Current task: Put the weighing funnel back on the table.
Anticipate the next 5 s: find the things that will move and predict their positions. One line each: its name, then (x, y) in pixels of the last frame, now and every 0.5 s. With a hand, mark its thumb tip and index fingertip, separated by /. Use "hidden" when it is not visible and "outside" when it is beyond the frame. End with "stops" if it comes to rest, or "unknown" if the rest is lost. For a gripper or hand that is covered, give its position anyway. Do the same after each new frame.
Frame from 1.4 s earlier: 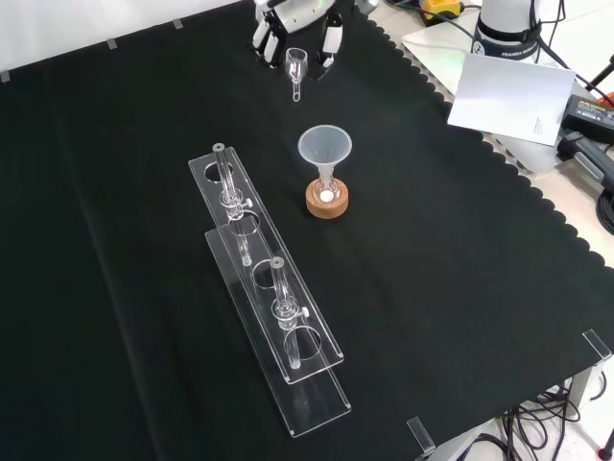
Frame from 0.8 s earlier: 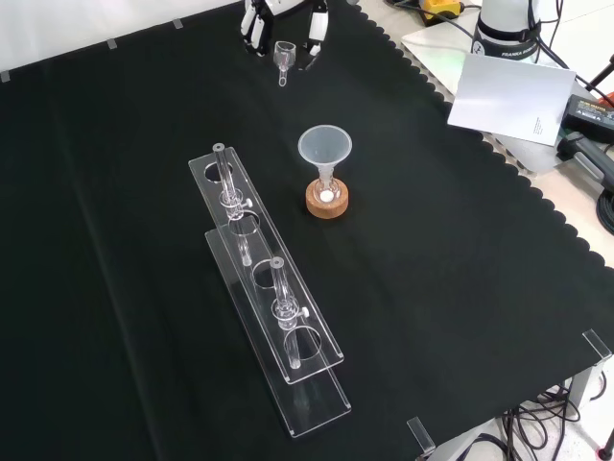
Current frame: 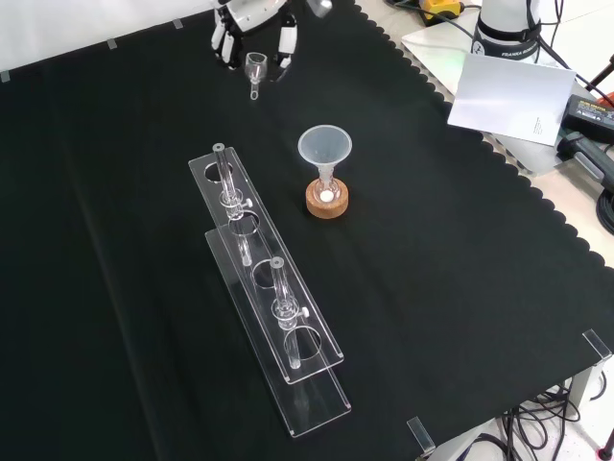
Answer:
glass weighing funnel: (255, 72) (228, 100) (217, 125) (218, 142) (219, 157) (220, 169) (220, 173) stops
white robot hand: (274, 80)/(235, 67) (248, 106)/(208, 98) (237, 131)/(196, 125) (237, 149)/(197, 144) (239, 163)/(200, 159) (241, 175)/(202, 172) (242, 179)/(203, 177) (242, 180)/(203, 179) (241, 179)/(202, 179) (242, 180)/(201, 179) (242, 179)/(195, 179)

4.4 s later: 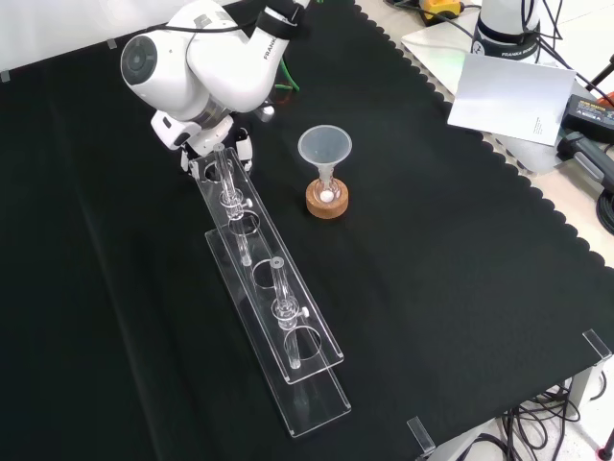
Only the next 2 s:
white robot hand: (242, 181)/(202, 180) (242, 180)/(196, 179) (245, 177)/(192, 181) (248, 171)/(187, 177) (251, 160)/(182, 166)

